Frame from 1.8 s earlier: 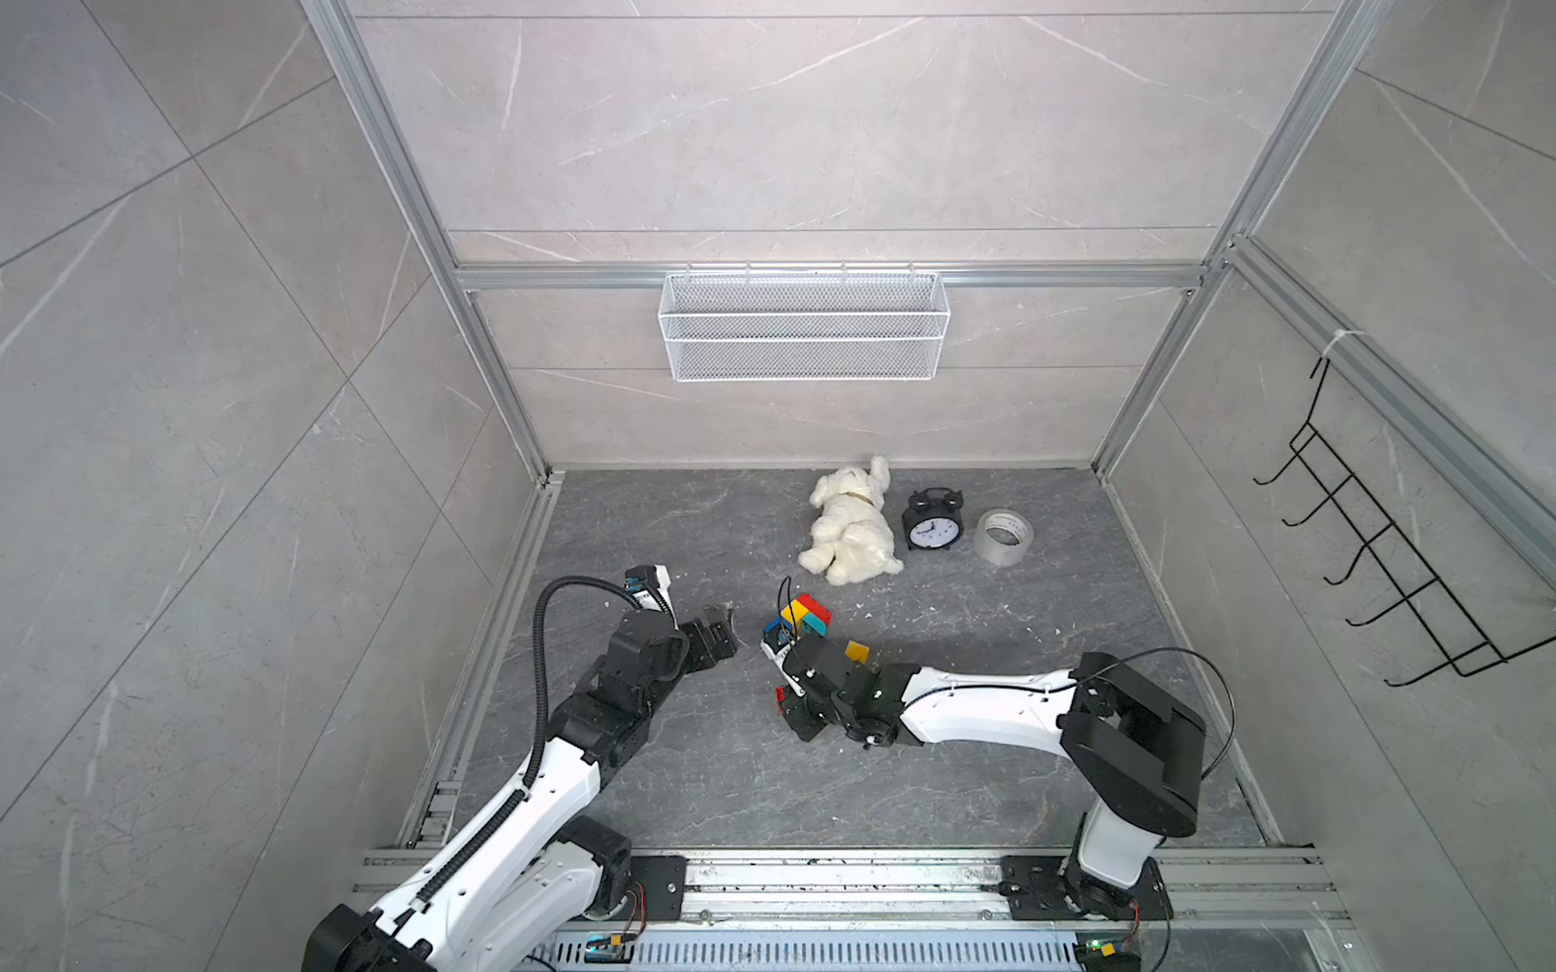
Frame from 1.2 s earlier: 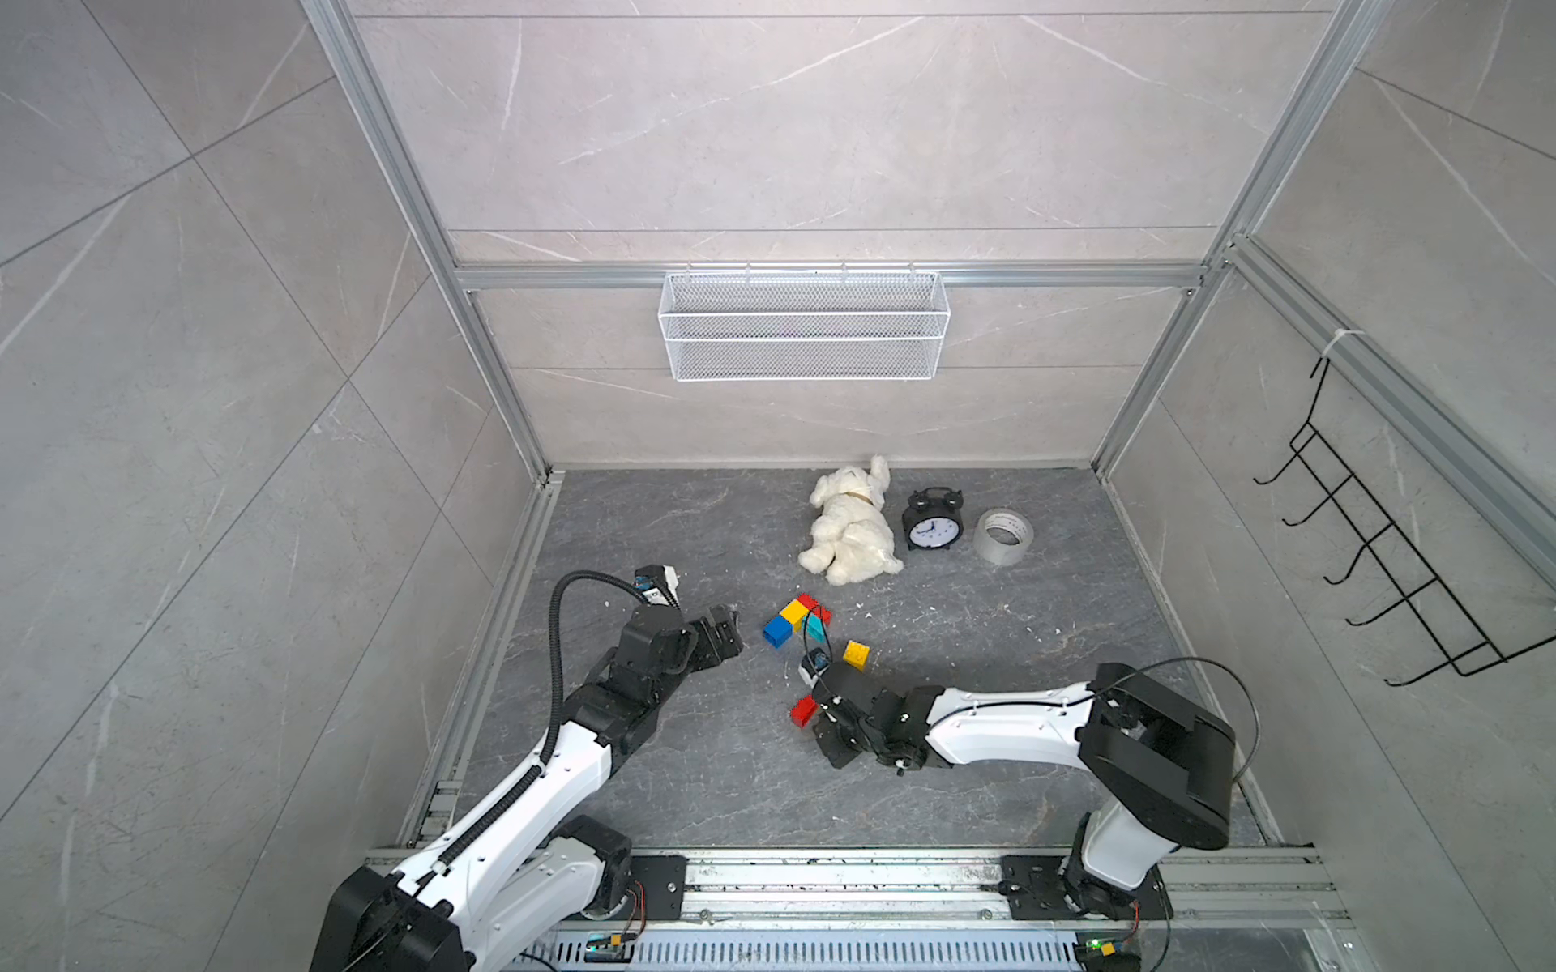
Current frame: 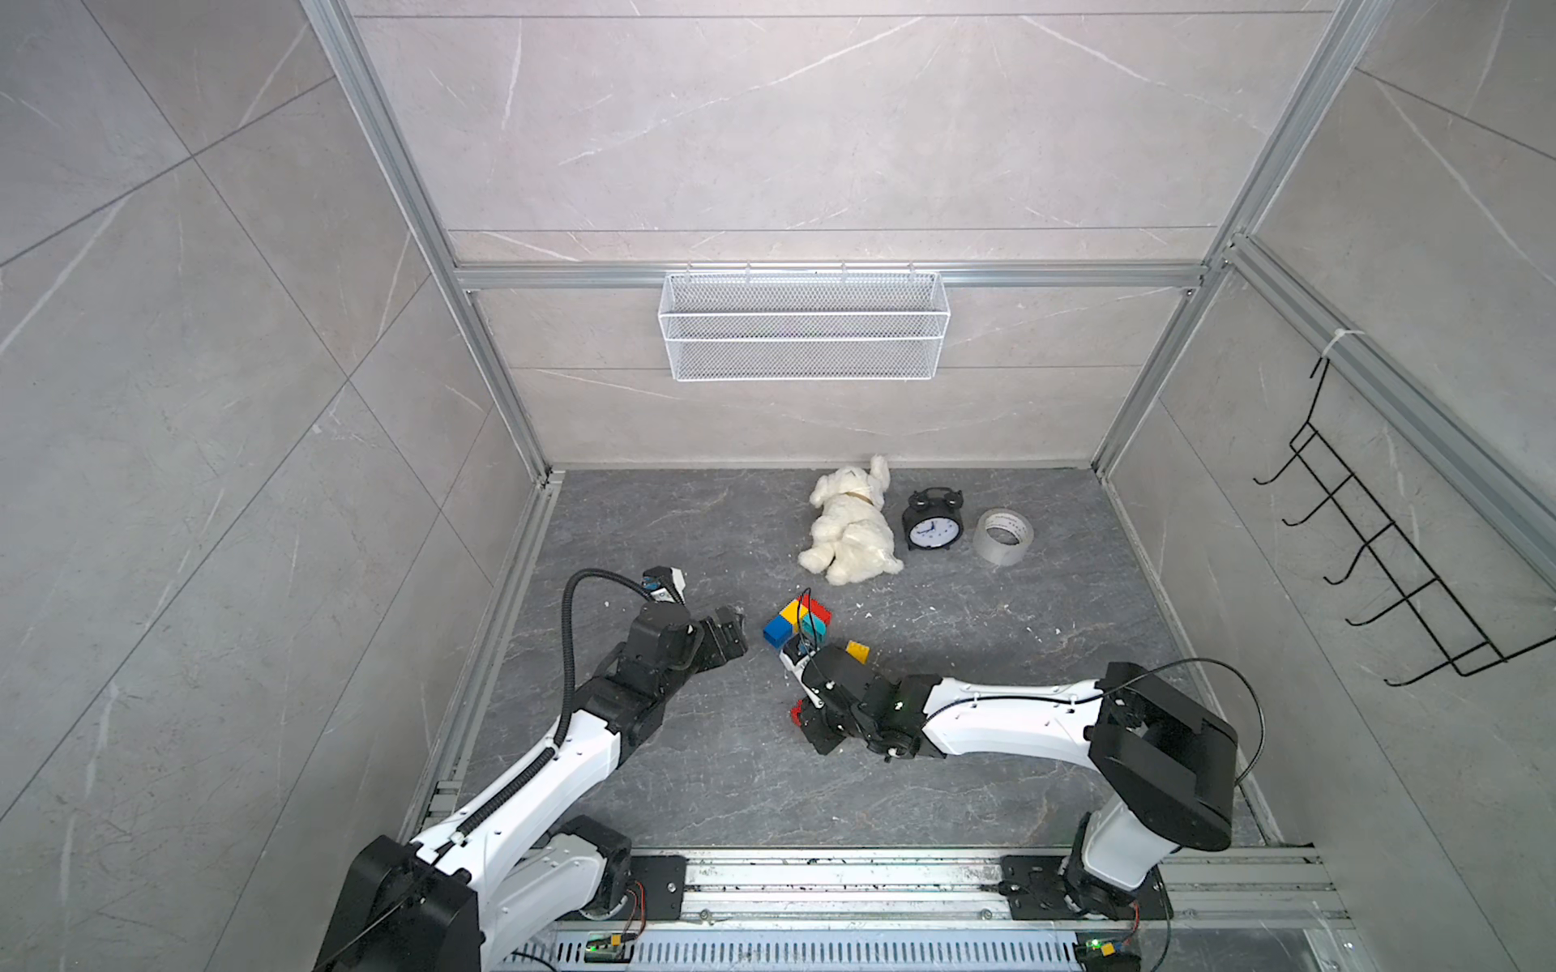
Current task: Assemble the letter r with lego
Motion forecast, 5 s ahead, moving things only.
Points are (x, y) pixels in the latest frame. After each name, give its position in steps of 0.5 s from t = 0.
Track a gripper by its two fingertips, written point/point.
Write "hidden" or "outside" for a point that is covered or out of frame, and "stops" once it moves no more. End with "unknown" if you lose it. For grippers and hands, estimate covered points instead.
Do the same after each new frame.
robot's left gripper: (690, 629)/(742, 613) (697, 637)/(748, 620) (707, 635)/(756, 619) (710, 634)/(759, 619) (713, 636)/(761, 621) (714, 636)/(763, 621) (710, 634)/(759, 620) (711, 640)/(761, 626) (711, 642)/(762, 629) (712, 635)/(762, 623) (724, 577)/(771, 611)
robot's right gripper: (802, 710)/(805, 707) (839, 731)/(843, 729) (883, 702)/(889, 699) (904, 728)/(909, 726) (899, 721)/(905, 718) (877, 692)/(929, 667) (870, 705)/(903, 685) (894, 710)/(941, 694) (894, 707)/(942, 701) (896, 697)/(935, 693) (853, 604)/(885, 588)

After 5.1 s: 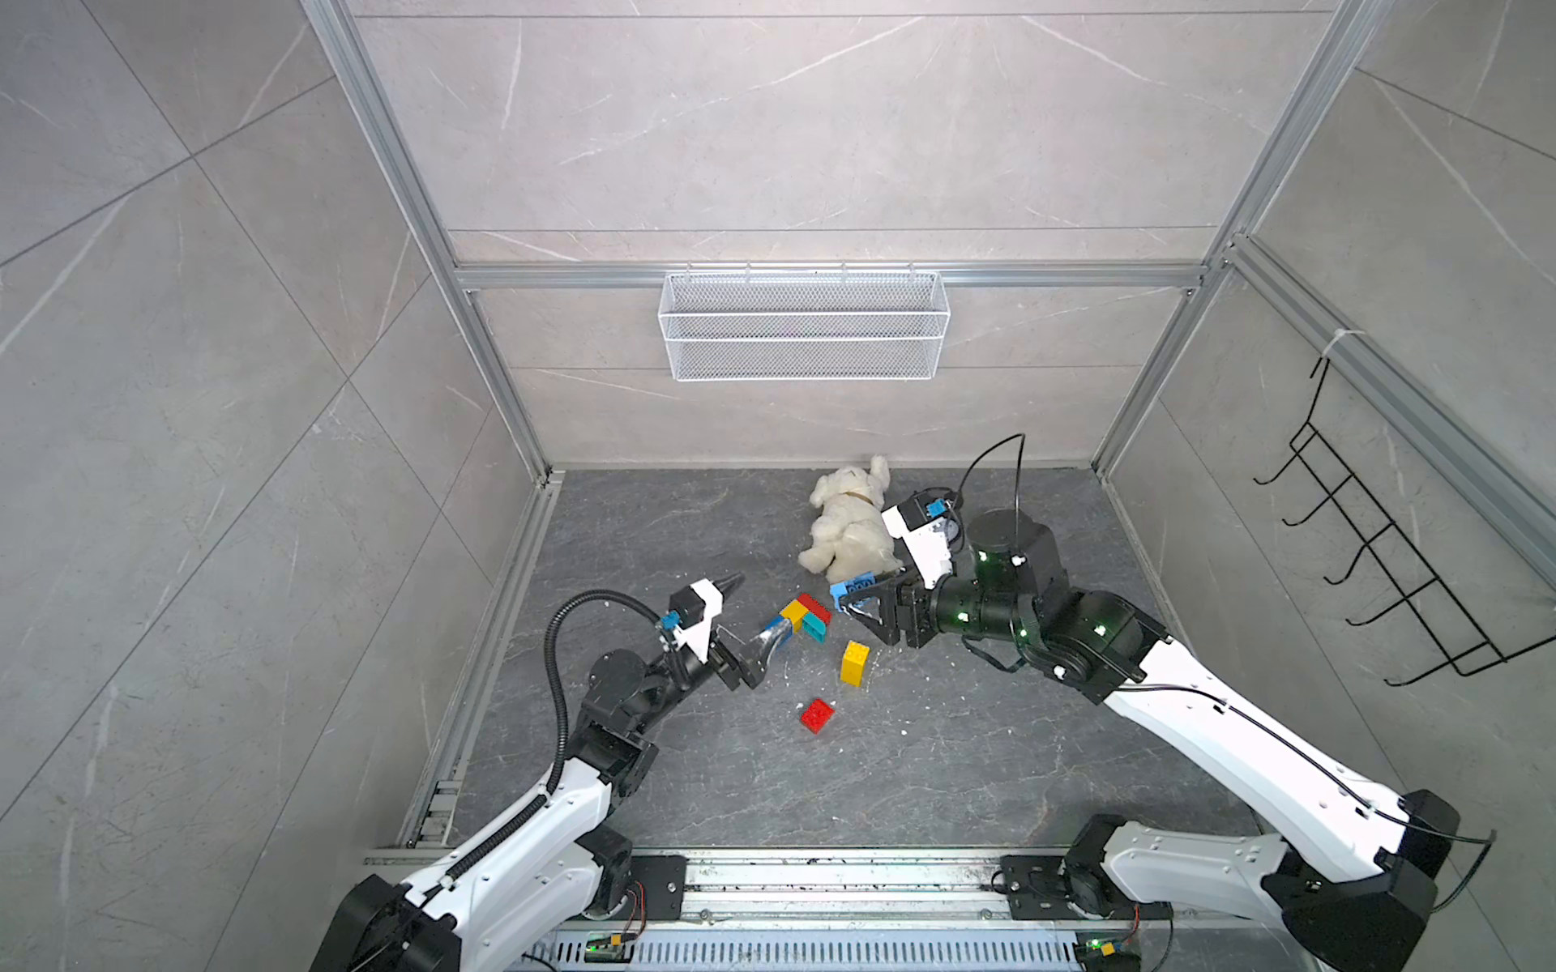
long light blue lego brick: (853, 588) (814, 603) (808, 610) (805, 629) (807, 666) (809, 702) (814, 722) (806, 730) (807, 727) (807, 720) (784, 731)
robot's left gripper: (744, 582)/(786, 627) (806, 598)/(839, 664) (799, 603)/(822, 642) (804, 609)/(818, 634) (755, 590)/(774, 604) (777, 671)/(796, 676) (815, 706)/(833, 713) (804, 720)/(822, 731) (808, 717)/(823, 729) (810, 711)/(825, 723) (794, 691)/(842, 728)
robot's right gripper: (842, 601)/(870, 583) (813, 620)/(826, 600) (810, 628)/(822, 609) (808, 629)/(820, 609) (889, 582)/(914, 556) (939, 580)/(939, 580) (913, 587)/(915, 586) (911, 592)/(914, 591) stops

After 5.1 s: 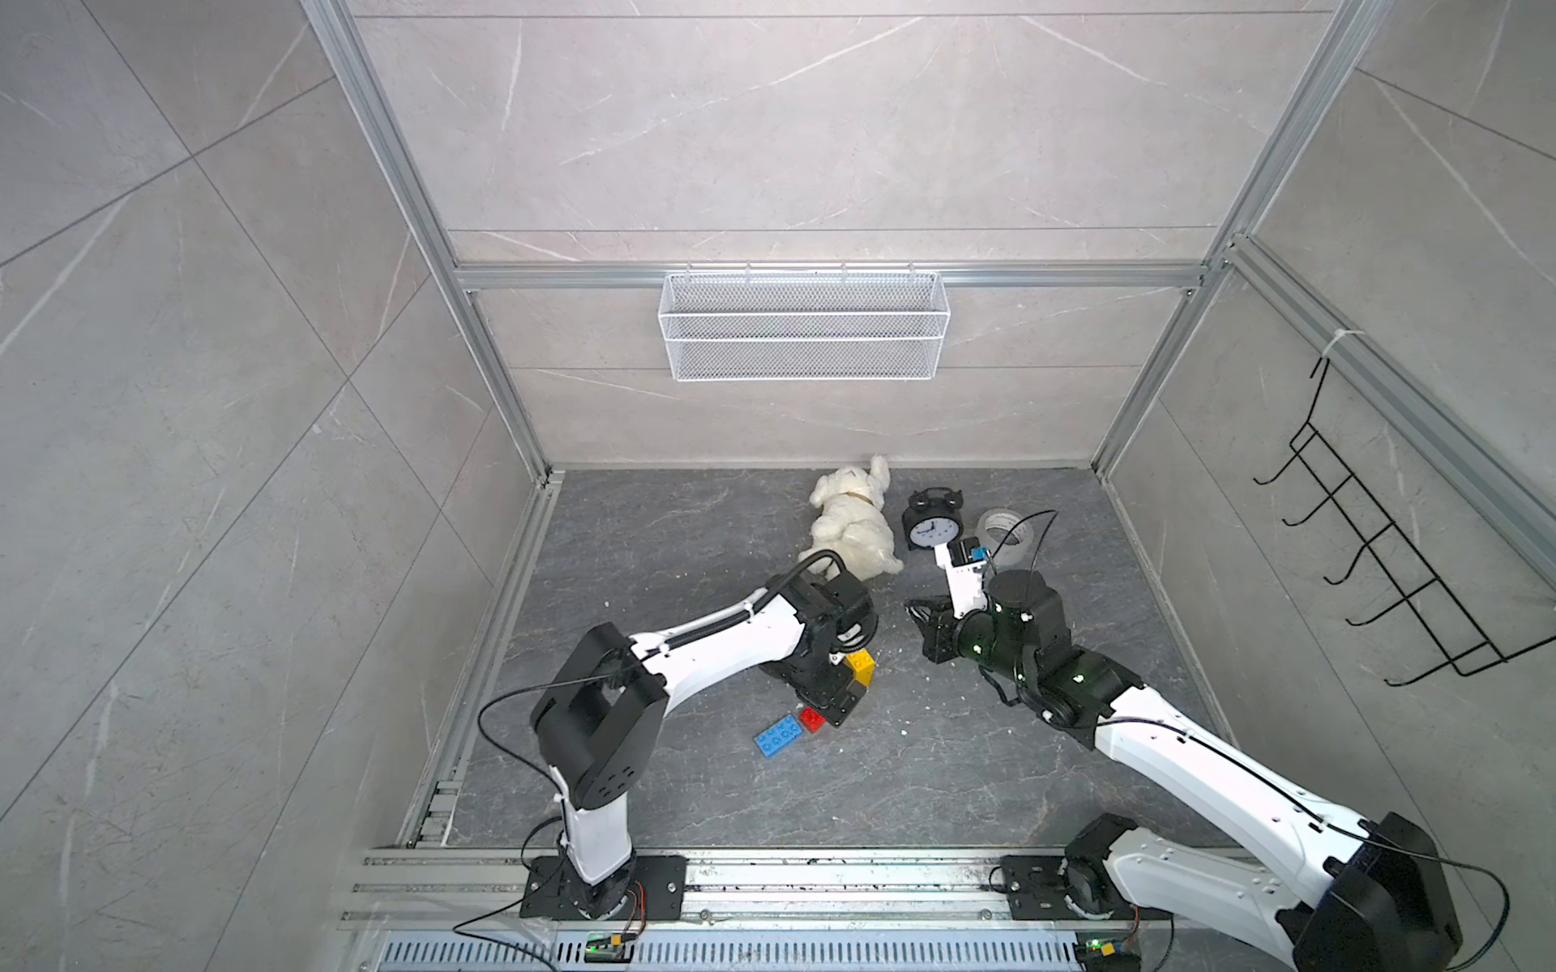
small red lego brick: (814, 714) (814, 714) (814, 714) (776, 704) hidden hidden hidden hidden hidden hidden hidden
robot's left gripper: (795, 680)/(843, 717) (680, 601)/(739, 599) (681, 602)/(740, 597) (671, 611)/(729, 603) stops
robot's right gripper: (905, 603)/(908, 602) (819, 696)/(824, 691) (831, 722)/(831, 722) (777, 696)/(777, 696) (768, 716)/(794, 698) (760, 746)/(794, 729) (753, 745)/(788, 729) (763, 743)/(787, 732) stops

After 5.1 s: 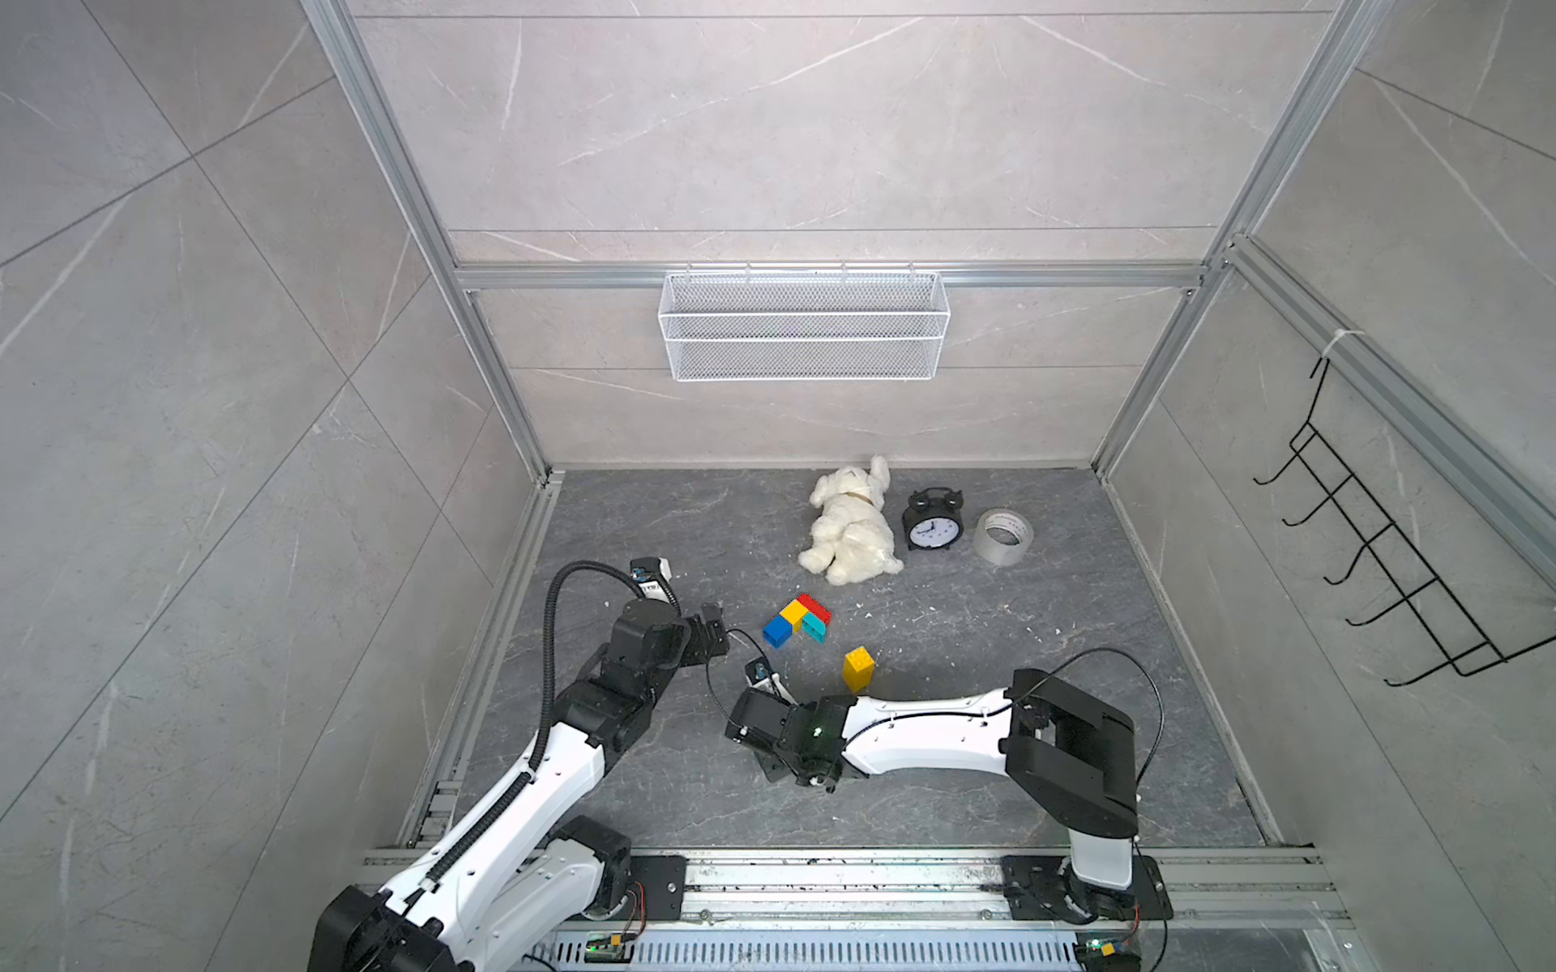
robot's left gripper: (661, 614)/(720, 605) (660, 615)/(719, 605) (658, 615)/(715, 605) (697, 644)/(737, 630) (711, 662)/(745, 649) stops
robot's right gripper: (768, 738)/(787, 727) (771, 735)/(789, 724) (780, 724)/(797, 713) (765, 706)/(781, 695) (767, 711)/(783, 700) (764, 709)/(780, 698) (763, 706)/(779, 695) (765, 706)/(782, 696) stops

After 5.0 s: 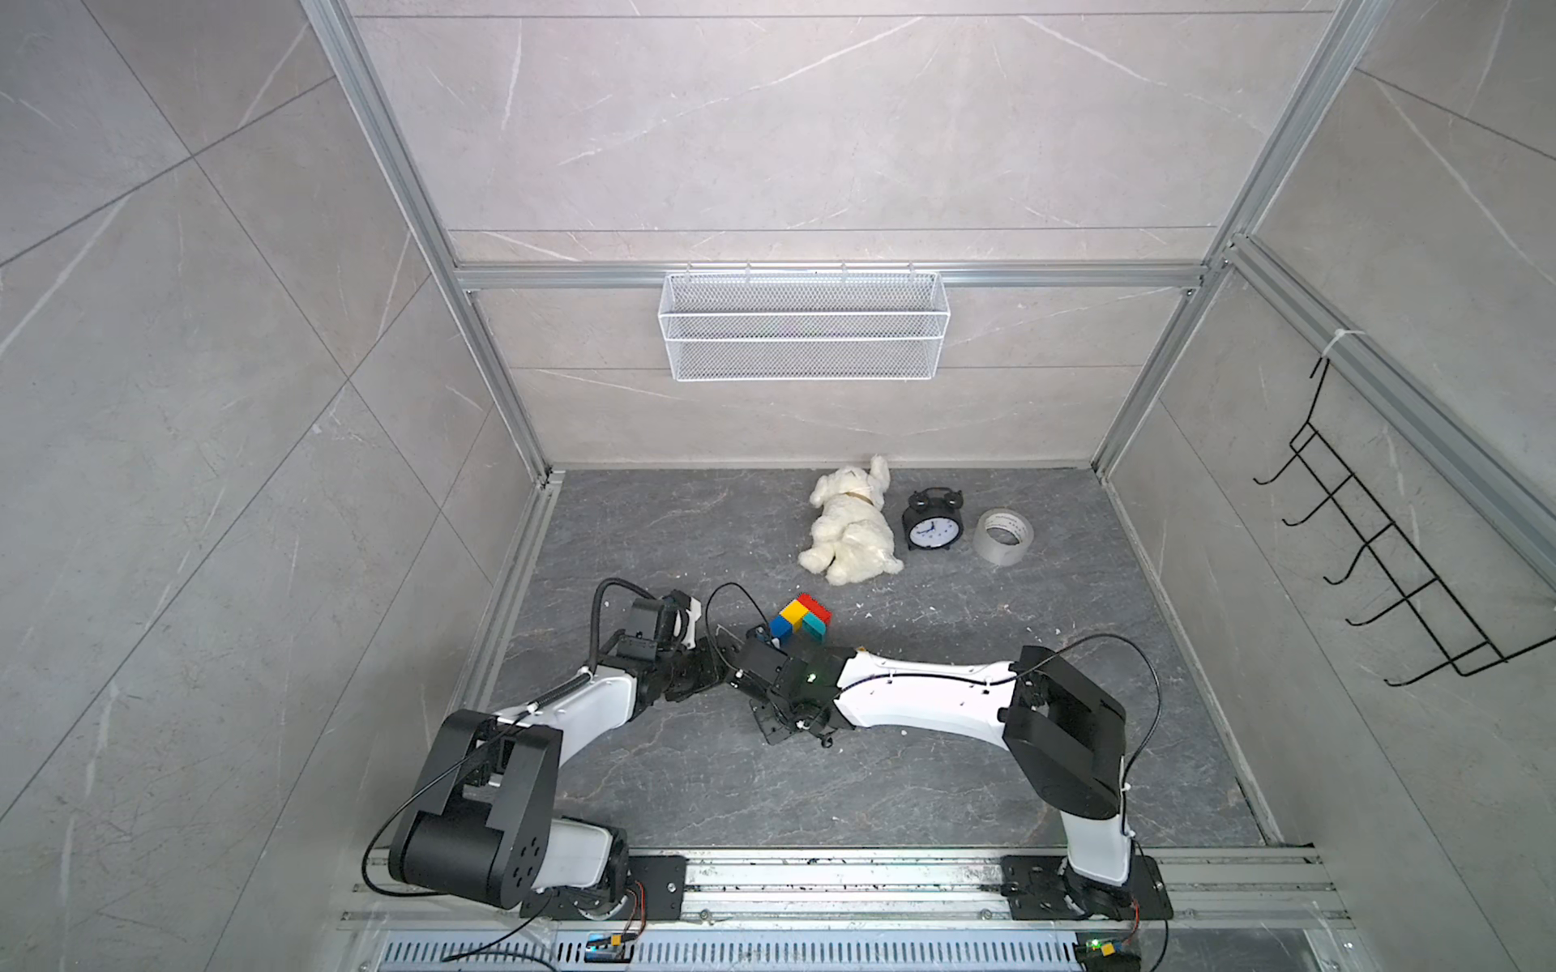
long light blue lego brick: hidden (793, 727) (793, 727) (793, 727) hidden hidden hidden (861, 659) hidden hidden hidden
robot's left gripper: (715, 673)/(749, 659) (715, 673)/(749, 659) (715, 673)/(749, 659) (711, 672)/(746, 658) (688, 606)/(730, 598) (690, 613)/(730, 602) (690, 619)/(731, 608) (692, 623)/(732, 611) stops
robot's right gripper: (773, 715)/(789, 705) (772, 716)/(788, 705) (771, 716)/(788, 706) (772, 712)/(788, 701) (814, 621)/(832, 613) (834, 624)/(851, 615) (838, 633)/(855, 624) (843, 641)/(859, 632) (845, 644)/(862, 636) (836, 635)/(853, 628) (832, 638)/(848, 629)

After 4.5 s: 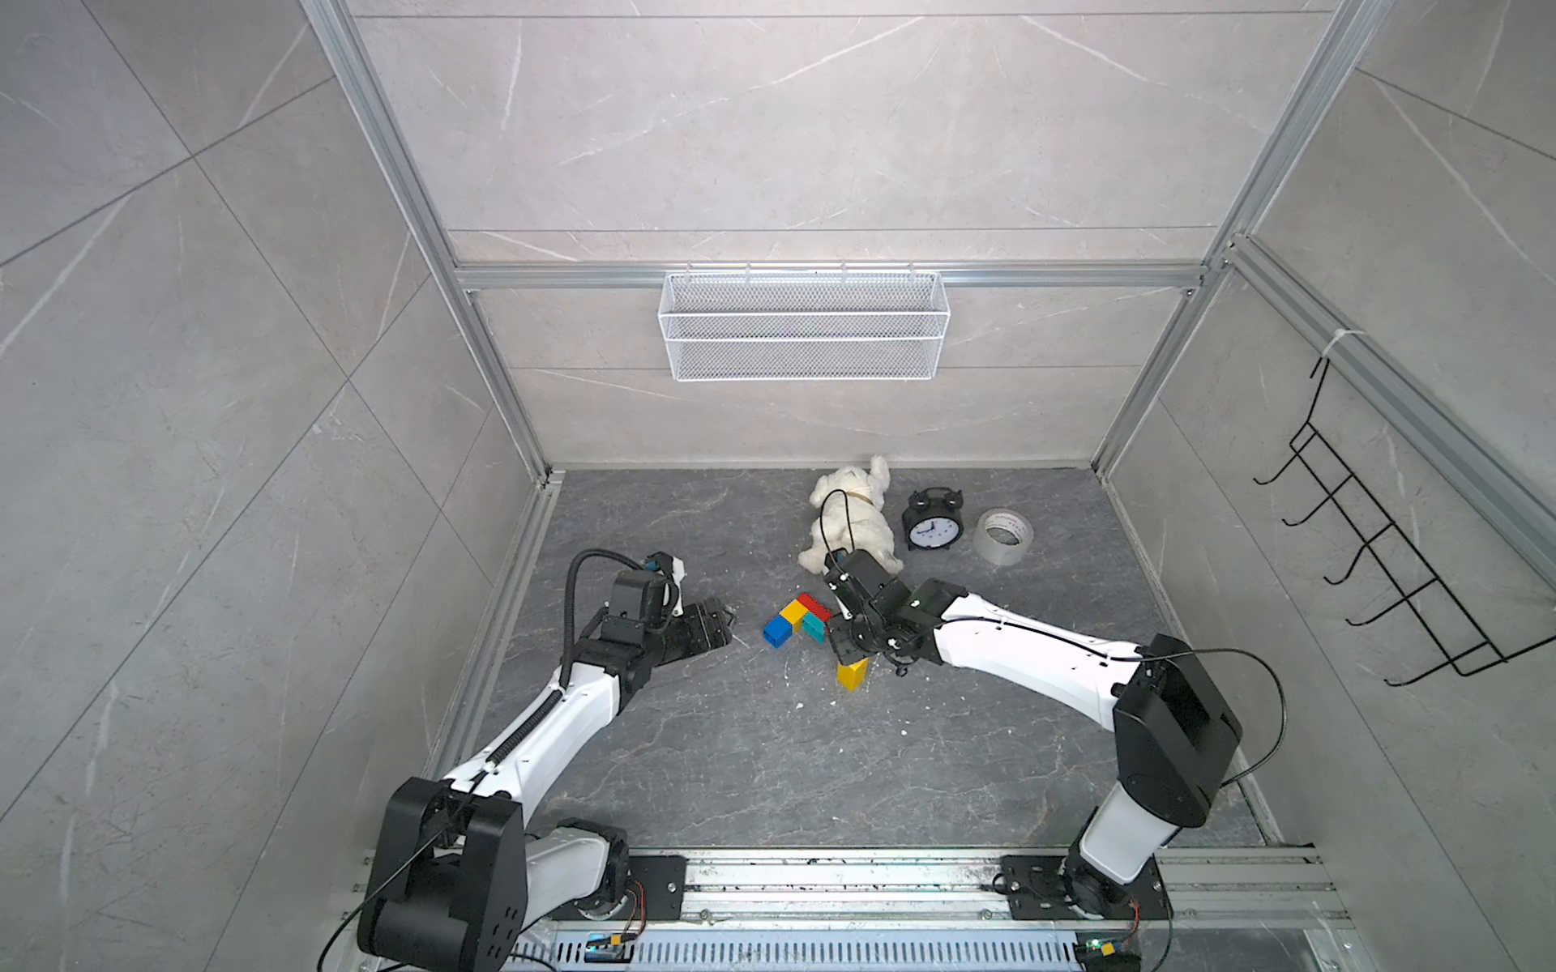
long light blue lego brick: hidden hidden hidden hidden hidden (832, 634) (833, 634) (834, 634) hidden hidden (844, 666)
robot's right gripper: (836, 635)/(853, 628) (832, 638)/(848, 629) (827, 640)/(841, 629) (823, 639)/(836, 626) (828, 643)/(839, 629) (832, 647)/(841, 632) (836, 646)/(847, 632) (831, 642)/(843, 629) (830, 645)/(844, 633) (823, 643)/(837, 632) (836, 685)/(857, 670)

